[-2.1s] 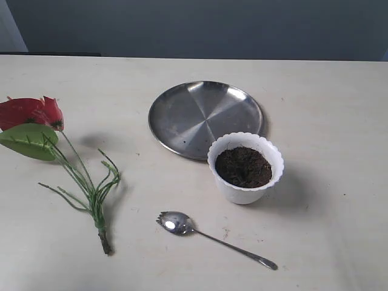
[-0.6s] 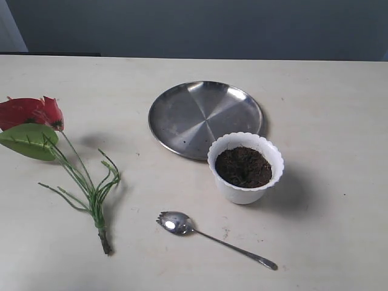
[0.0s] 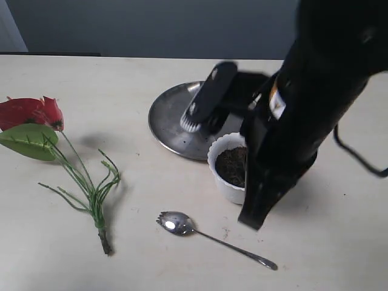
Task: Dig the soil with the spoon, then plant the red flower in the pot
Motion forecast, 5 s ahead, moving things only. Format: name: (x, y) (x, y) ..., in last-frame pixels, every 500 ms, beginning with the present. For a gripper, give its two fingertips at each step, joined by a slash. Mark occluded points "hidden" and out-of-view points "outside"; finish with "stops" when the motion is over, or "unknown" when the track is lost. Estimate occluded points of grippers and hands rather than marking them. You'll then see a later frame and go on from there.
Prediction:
robot's right gripper: (258, 180)/(260, 175) outside/(251, 262) outside/(251, 266) (253, 266)/(257, 250) (239, 270)/(247, 240) (234, 266)/(243, 236) (234, 268)/(242, 242) (240, 258)/(240, 258) (240, 276)/(245, 259) (241, 272)/(245, 258) (244, 259)/(250, 245)

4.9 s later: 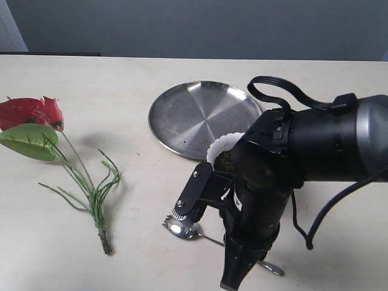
metal spoon: (221, 244) (221, 244) (221, 244) (221, 244) (221, 244) (221, 246) (241, 249) (256, 218) (275, 169) (270, 176) (267, 173)
robot's right gripper: (243, 259)/(247, 245) (261, 277)/(270, 264) (253, 274)/(262, 263) (237, 271)/(257, 249) (236, 275)/(256, 252) (245, 271)/(251, 264) (261, 271)/(263, 267) (283, 239)/(285, 234) (319, 145)/(318, 140) (312, 150)/(310, 145) (310, 152)/(309, 148)

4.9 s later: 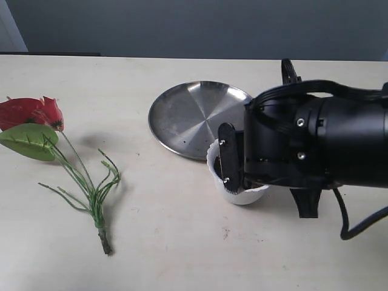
metal spoon: (267, 174) (268, 170) (269, 166) (270, 164) (270, 163) (277, 143) (264, 98) (237, 92) (213, 118) (209, 122) (209, 122)
robot's right gripper: (309, 150)/(308, 146) (310, 171)/(310, 166) (317, 162)/(317, 157) (318, 173)/(318, 169) (318, 158)/(319, 153) (320, 164)/(321, 160) (320, 102)/(322, 98) (238, 104)/(239, 102) (227, 124)/(230, 120) (203, 101)/(215, 94) (85, 143)/(103, 129)

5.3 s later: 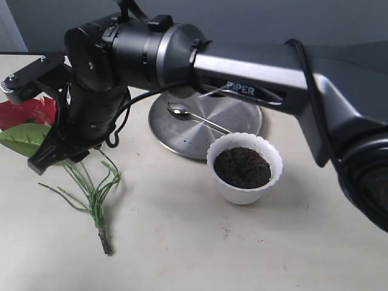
red flower with green stems: (62, 164) (62, 164) (61, 165) (61, 164) (46, 129) (41, 77) (121, 33) (190, 32) (252, 60) (239, 70) (217, 68)
robot's right gripper: (68, 159)/(86, 143) (56, 171)/(86, 148) (73, 195)/(99, 173) (81, 192)/(100, 175) (85, 180)/(86, 179) (44, 84)/(45, 83) (103, 22)/(105, 21) (285, 65)/(287, 65) (289, 83)/(291, 83) (212, 91)/(214, 90) (221, 104)/(222, 103)

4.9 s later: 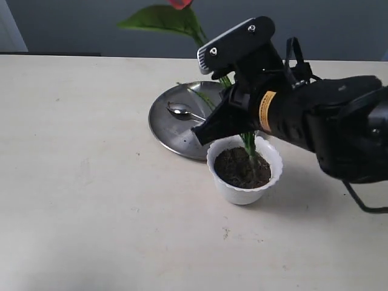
red flower with green stems: (218, 73) (211, 49) (241, 68) (227, 80) (219, 86) (216, 89) (218, 89) (229, 86) (236, 85) (241, 85) (246, 84)
robot's right gripper: (225, 94)/(226, 94) (207, 73)/(209, 72) (237, 86)/(238, 85) (228, 117)/(230, 117) (226, 124)/(227, 124) (225, 127)/(226, 126) (221, 139)/(232, 131) (217, 148)/(242, 129) (219, 153)/(246, 132) (222, 153)/(249, 132) (222, 152)/(250, 132)

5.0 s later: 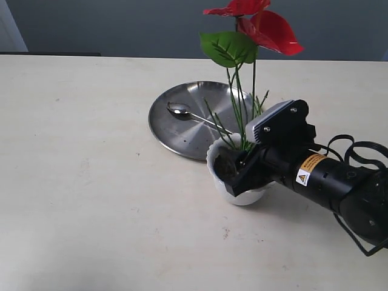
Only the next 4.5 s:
robot's right gripper: (222, 152)/(250, 132) (215, 159)/(252, 132) (222, 161)/(261, 134) (233, 165)/(273, 137) (263, 164)/(309, 135) (320, 150)/(372, 124) (347, 143)/outside outside (387, 164)/outside (387, 164)/outside

